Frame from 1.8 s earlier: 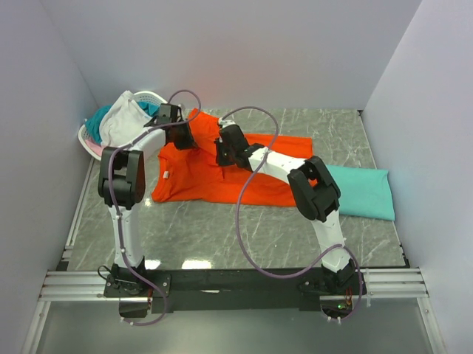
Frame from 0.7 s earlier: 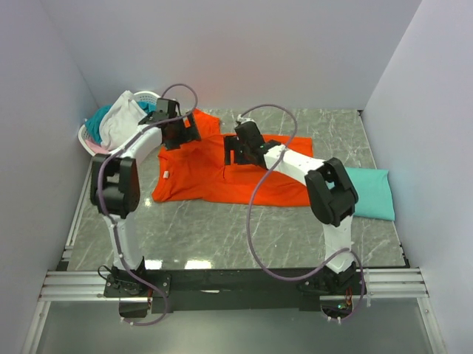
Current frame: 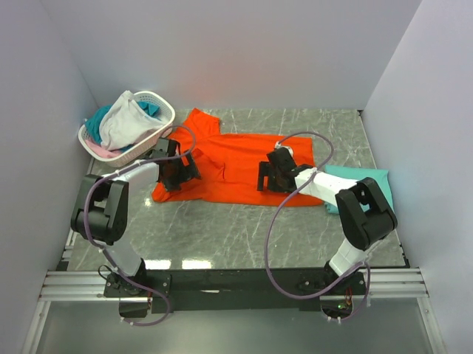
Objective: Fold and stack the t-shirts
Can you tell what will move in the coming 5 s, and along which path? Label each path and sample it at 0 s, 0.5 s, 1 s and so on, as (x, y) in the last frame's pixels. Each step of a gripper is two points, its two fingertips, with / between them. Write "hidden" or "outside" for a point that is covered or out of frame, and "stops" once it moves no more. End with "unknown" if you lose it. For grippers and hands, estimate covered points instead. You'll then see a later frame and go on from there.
orange t-shirt: (234, 167) (229, 173) (225, 185) (221, 198) (220, 201) stops
robot's left gripper: (180, 188)/(200, 178) (172, 194)/(192, 182) (163, 218)/(180, 201) (151, 230)/(169, 211) (165, 211)/(183, 194) (164, 209)/(183, 193) (163, 209)/(182, 193) (161, 217)/(180, 201) (157, 219)/(176, 203) (155, 220)/(174, 203) (153, 223)/(172, 206)
robot's right gripper: (260, 188)/(281, 189) (263, 194)/(283, 197) (257, 215)/(278, 216) (263, 218)/(285, 220) (259, 224)/(281, 225) (254, 216)/(275, 217) (255, 221)/(277, 219) (252, 230)/(272, 227) (251, 222)/(272, 220) (262, 221)/(284, 219) (262, 229)/(284, 228)

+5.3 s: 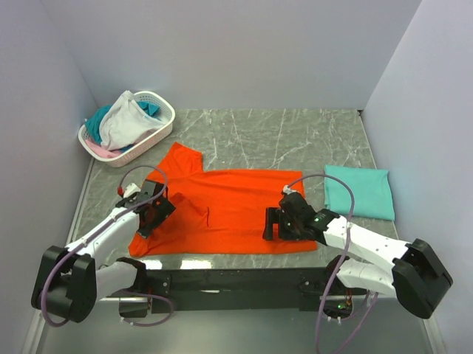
robot's left gripper: (150, 231)/(169, 213) (146, 214)/(164, 194) (167, 171)/(186, 155) (177, 205)/(198, 191) (173, 204)/(192, 190) (174, 196)/(194, 183) (174, 197)/(194, 184) (167, 170)/(187, 155) (166, 152)/(182, 141) (169, 147)/(179, 141) (174, 147)/(174, 147)
robot's right gripper: (264, 237)/(285, 237) (263, 212)/(287, 213) (282, 177)/(306, 184) (282, 184)/(305, 190) (283, 187)/(306, 193) (284, 189)/(307, 194) (285, 192)/(308, 198) (288, 188)/(311, 194) stops

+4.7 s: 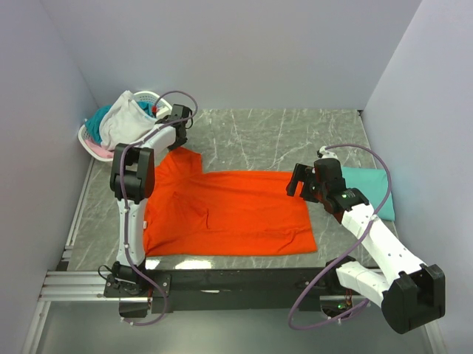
robot's left gripper: (171, 148)/(176, 145) (173, 151)/(173, 151) (170, 151)/(170, 151) (172, 156)/(172, 156) (171, 159)/(171, 159) (170, 161)/(170, 161) (165, 172)/(165, 172) (163, 181)/(163, 181) stops
robot's right gripper: (288, 187)/(311, 193) (291, 186)/(314, 192) (290, 162)/(312, 170) (289, 164)/(306, 171) (291, 171)/(302, 175) (297, 173)/(300, 175) (298, 171)/(302, 173) (296, 172)/(305, 174) (294, 175)/(303, 179) (295, 176)/(303, 178) (298, 176)/(299, 176)

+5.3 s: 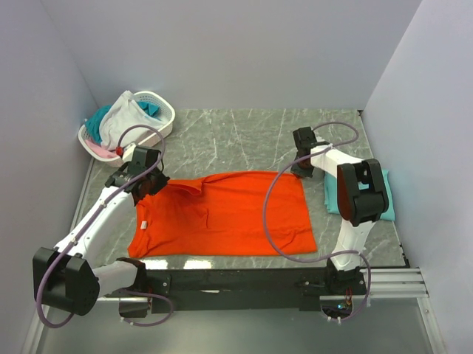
orange t-shirt: (223, 215) (223, 216) (223, 220) (223, 222) (223, 224) (223, 226) (223, 226) (223, 226) (222, 225) (222, 223) (226, 216)
robot's left gripper: (164, 182)/(164, 182) (161, 183)/(161, 183) (154, 194)/(154, 194) (148, 206)/(148, 206) (147, 225)/(147, 225) (148, 233)/(149, 231) (140, 243)/(158, 220) (159, 220)/(177, 201) (159, 225)/(177, 207) (159, 217)/(177, 200) (167, 196)/(186, 182)
robot's right gripper: (299, 176)/(299, 176) (301, 173)/(301, 173) (306, 179)/(306, 179) (306, 180)/(306, 180) (305, 185)/(305, 185) (307, 204)/(307, 204) (303, 196)/(318, 202) (272, 196)/(293, 197) (272, 210)/(293, 211) (279, 220)/(300, 222) (268, 208)/(288, 209)

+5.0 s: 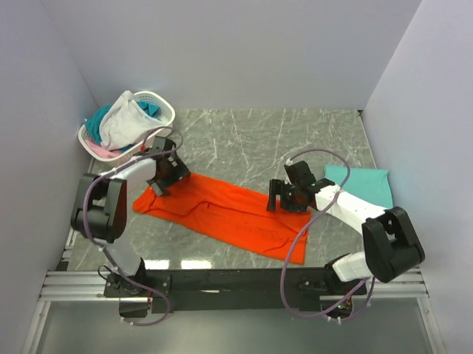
orange t-shirt: (226, 215) (240, 206) (255, 197) (259, 190) (259, 184) stops
robot's left gripper: (169, 194)/(188, 180) (211, 155)/(230, 145) (247, 140)/(261, 129) (255, 132)/(266, 120) (251, 98)/(266, 88) (225, 147)/(244, 141) (220, 235)/(241, 230) (227, 245)/(241, 242) (233, 249)/(240, 247) (236, 253)/(237, 253) (239, 247)/(239, 247)
robot's right gripper: (268, 209)/(288, 210) (263, 236)/(283, 234) (252, 259)/(270, 252) (251, 250)/(272, 243) (258, 195)/(282, 196) (275, 205)/(298, 210) (280, 234)/(301, 240) (285, 239)/(296, 243) (284, 245)/(292, 248) (286, 249)/(287, 249) (284, 241)/(284, 241)

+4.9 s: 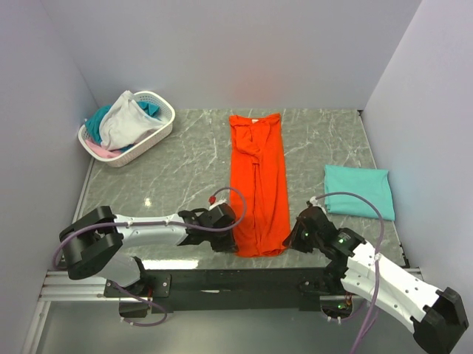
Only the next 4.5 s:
orange t-shirt: (259, 185) (258, 174) (257, 164) (257, 160) stops
robot's left gripper: (237, 249)/(237, 249) (240, 219)/(240, 219) (241, 181)/(242, 181) (239, 164)/(239, 164) (236, 164)/(237, 163) (228, 166)/(245, 161) (213, 162)/(234, 156) (177, 206)/(196, 195) (168, 217)/(186, 203) (177, 213)/(195, 201)
robot's right gripper: (284, 243)/(284, 243) (281, 214)/(281, 214) (283, 181)/(283, 181) (281, 165)/(281, 165) (279, 164)/(279, 164) (276, 160)/(281, 163) (273, 161)/(292, 168) (246, 176)/(263, 178) (239, 159)/(256, 162) (250, 147)/(269, 150)

